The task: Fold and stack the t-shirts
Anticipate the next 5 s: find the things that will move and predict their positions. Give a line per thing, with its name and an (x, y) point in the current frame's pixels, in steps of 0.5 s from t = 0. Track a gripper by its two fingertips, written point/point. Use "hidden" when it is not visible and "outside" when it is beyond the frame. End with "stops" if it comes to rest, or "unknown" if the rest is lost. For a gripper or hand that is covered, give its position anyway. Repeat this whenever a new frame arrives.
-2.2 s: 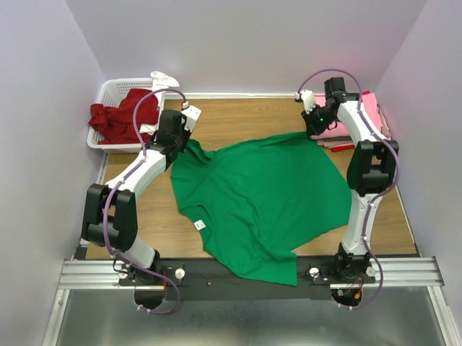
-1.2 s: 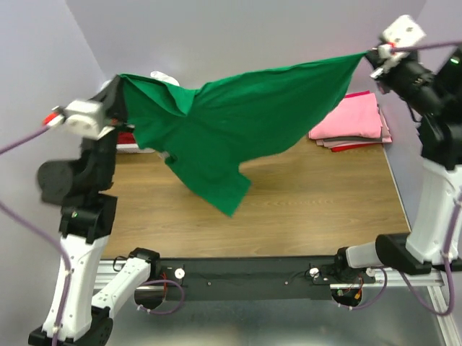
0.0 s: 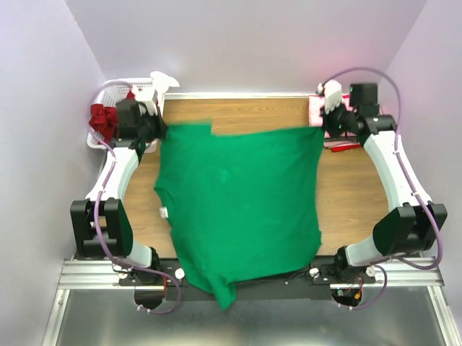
green t-shirt: (239, 200) (246, 180) (242, 156) (248, 129) (253, 131) (244, 152) (244, 186) (244, 162) (245, 128) (244, 182) (240, 207)
robot's left gripper: (168, 124)/(168, 124) (167, 111)/(167, 111) (154, 72)/(154, 72) (128, 50)/(128, 50) (98, 45)/(98, 45) (112, 49)/(112, 49) (169, 108)/(169, 108) (163, 93)/(163, 93) (96, 90)/(96, 90) (42, 106)/(42, 106) (146, 92)/(146, 92)
robot's right gripper: (323, 127)/(323, 127) (325, 131)/(325, 131) (343, 92)/(343, 92) (386, 52)/(386, 52) (415, 47)/(415, 47) (391, 58)/(391, 58) (322, 111)/(322, 111) (321, 104)/(321, 104) (420, 63)/(420, 63) (444, 66)/(444, 66) (329, 116)/(329, 116)

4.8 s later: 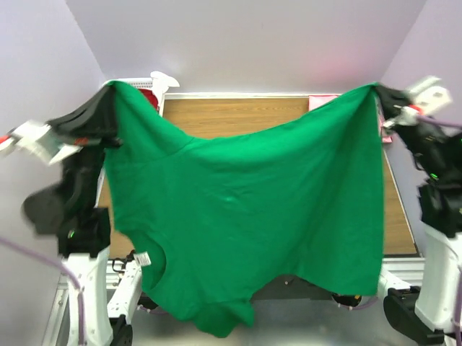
green t-shirt: (247, 209) (231, 205) (228, 188) (228, 187) (228, 187) (239, 149) (240, 160) (253, 191) (248, 206) (240, 186) (240, 185)
robot's left gripper: (109, 82)/(109, 82) (167, 107)/(167, 107) (169, 98)/(169, 98) (168, 98)/(168, 98) (167, 99)/(167, 99) (146, 79)/(146, 79) (69, 95)/(69, 95) (108, 83)/(108, 83) (178, 109)/(178, 109) (180, 97)/(180, 97) (179, 102)/(179, 102)
robot's right gripper: (374, 83)/(374, 83) (309, 137)/(309, 137) (306, 127)/(306, 127) (305, 130)/(305, 130) (303, 130)/(303, 130) (336, 88)/(336, 88) (458, 69)/(458, 69) (404, 73)/(404, 73) (317, 126)/(317, 126) (305, 120)/(305, 120) (304, 117)/(304, 117)

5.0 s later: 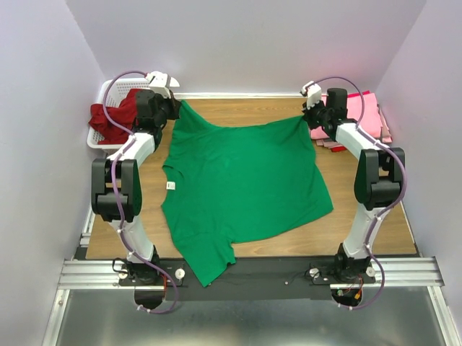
green t-shirt: (240, 185) (240, 185) (240, 185) (240, 187) (240, 188) (241, 190) (242, 193) stops
robot's left gripper: (179, 102)/(179, 102) (179, 101)/(179, 101) (177, 109)/(177, 109) (177, 119)/(177, 119) (175, 125)/(175, 125) (175, 132)/(175, 132) (179, 140)/(179, 140) (178, 143)/(178, 143) (179, 147)/(179, 147) stops
robot's right gripper: (304, 118)/(304, 118) (301, 121)/(301, 121) (308, 121)/(308, 121) (306, 130)/(306, 130) (307, 131)/(307, 131) (309, 132)/(309, 132) (309, 134)/(309, 134) (311, 136)/(311, 136) (312, 139)/(312, 139) stops

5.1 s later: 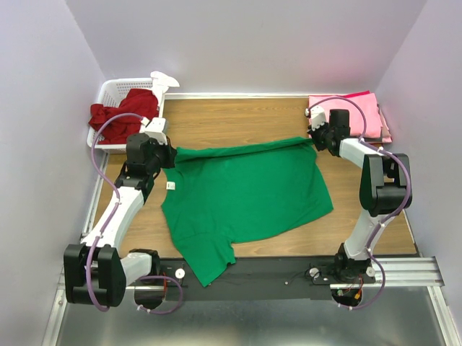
robot's left gripper: (176, 150)/(176, 150) (177, 154)/(177, 154) (180, 159)/(180, 159) (181, 160)/(181, 160) (163, 159)/(177, 158) (182, 157)/(190, 158) (197, 167)/(204, 168) (195, 169)/(203, 171) (199, 172)/(202, 173) (206, 172)/(206, 172) (216, 185)/(218, 185)
robot's right gripper: (314, 141)/(314, 141) (312, 143)/(318, 139) (310, 136)/(327, 124) (303, 139)/(319, 129) (302, 143)/(318, 134) (299, 149)/(315, 139) (301, 150)/(317, 140) stops

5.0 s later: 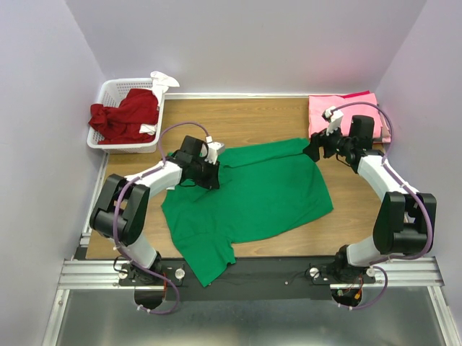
green t-shirt: (242, 197) (242, 197) (242, 197) (242, 197) (242, 197) (248, 200) (251, 202) (251, 202) (251, 202) (253, 207) (253, 207)
robot's left gripper: (216, 185)/(219, 186) (194, 156)/(207, 161) (168, 149)/(187, 153) stops
robot's right gripper: (304, 150)/(319, 141) (310, 154)/(325, 147) (319, 182)/(331, 176) (322, 194)/(331, 191) (323, 195)/(327, 194) (334, 201)/(334, 201) (336, 203)/(345, 200) (328, 169)/(336, 169) (325, 167)/(325, 167) (335, 177)/(339, 177) (337, 162)/(343, 163)

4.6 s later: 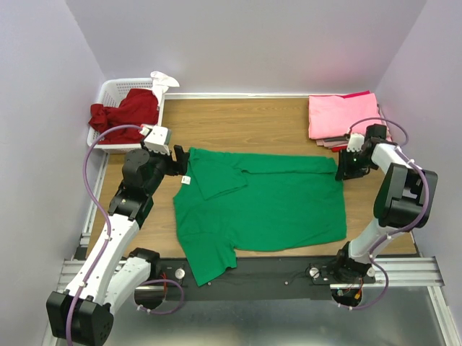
robot's left gripper: (169, 148)/(188, 152) (169, 148)/(188, 152) (169, 148)/(189, 153) (169, 148)/(189, 153) (170, 148)/(189, 153) (170, 149)/(189, 153) (170, 149)/(189, 153) (170, 149)/(189, 153) (163, 146)/(186, 149) (182, 143)/(191, 142) (191, 143)/(200, 141)
robot's right gripper: (336, 178)/(343, 178) (332, 165)/(338, 166) (331, 166)/(332, 166) (336, 160)/(344, 159) (335, 157)/(342, 158) (334, 161)/(335, 161) (343, 156)/(343, 156) (348, 158)/(349, 159) (336, 152)/(355, 152) (325, 157)/(341, 155) (331, 157)/(347, 156)

